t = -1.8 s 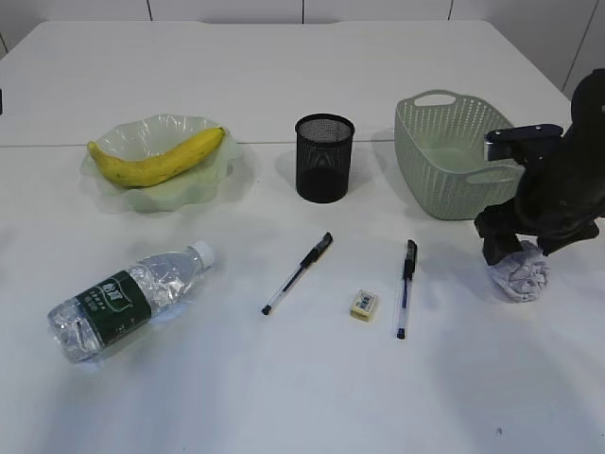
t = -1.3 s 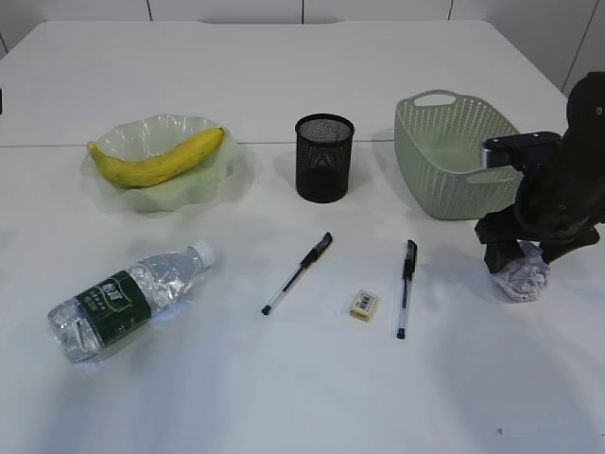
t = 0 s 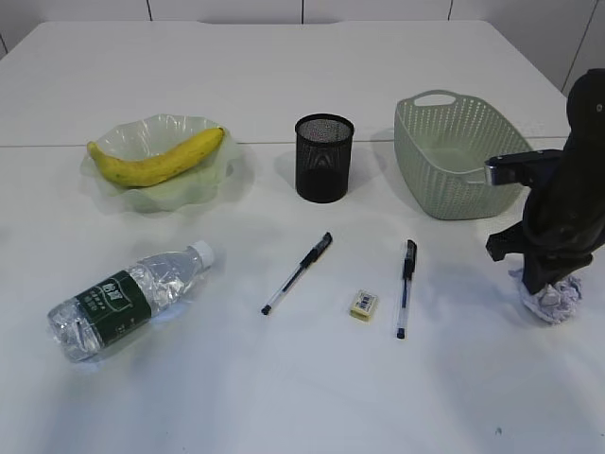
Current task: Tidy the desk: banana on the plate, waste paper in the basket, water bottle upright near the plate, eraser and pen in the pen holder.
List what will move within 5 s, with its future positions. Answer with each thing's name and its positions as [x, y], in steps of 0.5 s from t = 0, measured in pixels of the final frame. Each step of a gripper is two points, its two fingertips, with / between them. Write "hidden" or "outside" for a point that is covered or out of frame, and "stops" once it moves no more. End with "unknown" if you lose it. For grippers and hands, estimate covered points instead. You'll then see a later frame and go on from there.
crumpled paper ball: [550, 296] [550, 261] [534, 187] [515, 104] [492, 88] [471, 102] [461, 123] [454, 153] [450, 158] [447, 158] [445, 159]
robot's right gripper: [536, 287]/[537, 286] [536, 256]/[538, 256] [521, 179]/[523, 179] [505, 97]/[506, 97] [484, 81]/[485, 80] [468, 94]/[469, 94] [458, 101]/[460, 100] [447, 145]/[449, 144] [441, 147]/[453, 145] [438, 145]/[459, 142] [461, 106]/[483, 103]

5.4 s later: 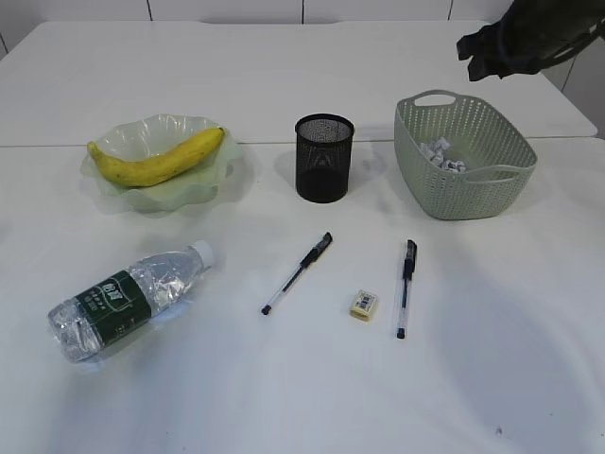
robot's left gripper: outside outside outside outside outside outside outside outside outside/[6, 149] outside/[6, 173] outside
robot's right gripper: [476, 78]/[500, 74] [495, 57]/[520, 54] outside outside [598, 10]/outside outside outside outside stops

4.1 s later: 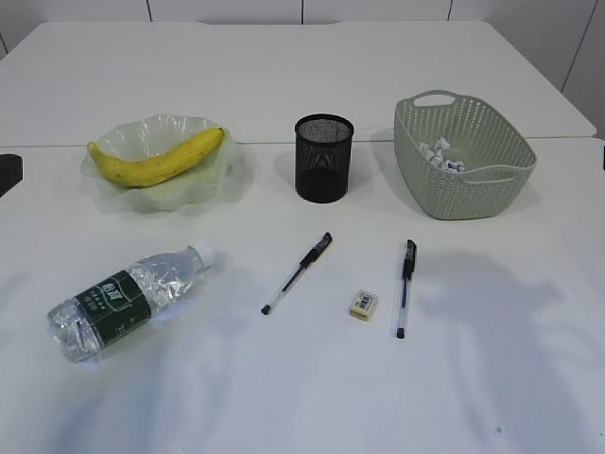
robot's left gripper: outside/[7, 165] outside/[5, 184] outside outside/[26, 192] [5, 216]/[38, 233] [43, 223]/[73, 249] [38, 209]/[67, 236] [22, 229]/[51, 256] [11, 214]/[42, 240] [56, 229]/[77, 256] [89, 222]/[105, 246]

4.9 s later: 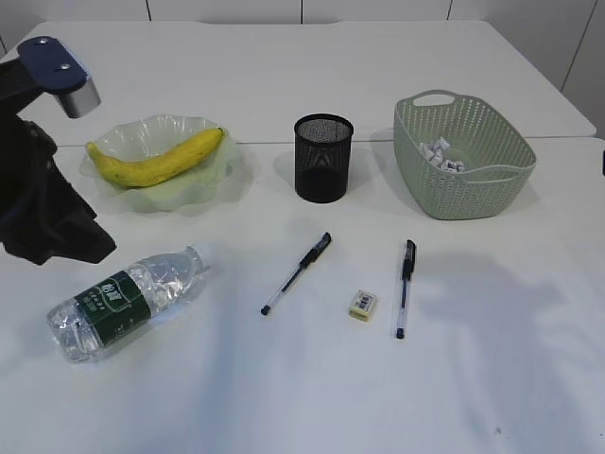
robot's left gripper: [81, 225]/[97, 250] [97, 211]/[113, 234] [93, 210]/[109, 234] [112, 159]/[137, 190] [132, 184]/[157, 212] [141, 210]/[165, 237] [148, 249]/[170, 276] [166, 247]/[188, 274] [159, 249]/[180, 277] [158, 267]/[179, 294] [158, 273]/[177, 298]

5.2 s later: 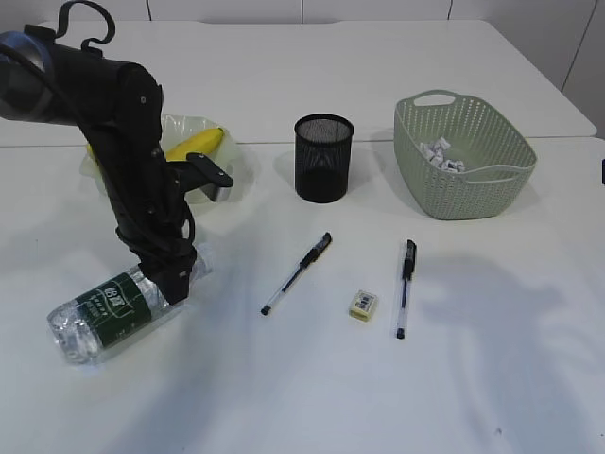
clear water bottle with green label: [129, 304] [128, 304] [132, 299] [167, 270] [171, 233] [171, 192] [171, 153] [175, 113] [169, 62] [155, 24] [142, 42]
robot's left gripper: [159, 274]/[176, 296] [159, 276]/[174, 296] [164, 271]/[179, 290] [195, 238]/[213, 254] [196, 204]/[214, 220] [197, 157]/[217, 172] [190, 115]/[212, 131] [194, 83]/[218, 98] [181, 12]/[209, 27] outside outside

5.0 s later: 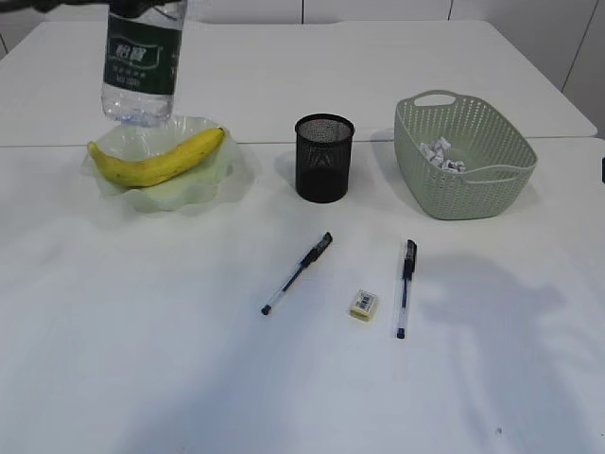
clear water bottle with green label: [145, 39] [108, 79] [64, 109] [47, 128] [51, 158] [57, 192] [68, 219] [88, 228] [103, 230] stops
robot's left gripper: outside [86, 15]/[124, 22] [45, 62]/[85, 68] [12, 81]/[54, 86] [26, 117]/[67, 123] [43, 156]/[82, 162] [37, 185]/[74, 186] [64, 200]/[98, 204] [89, 201]/[122, 208] stops

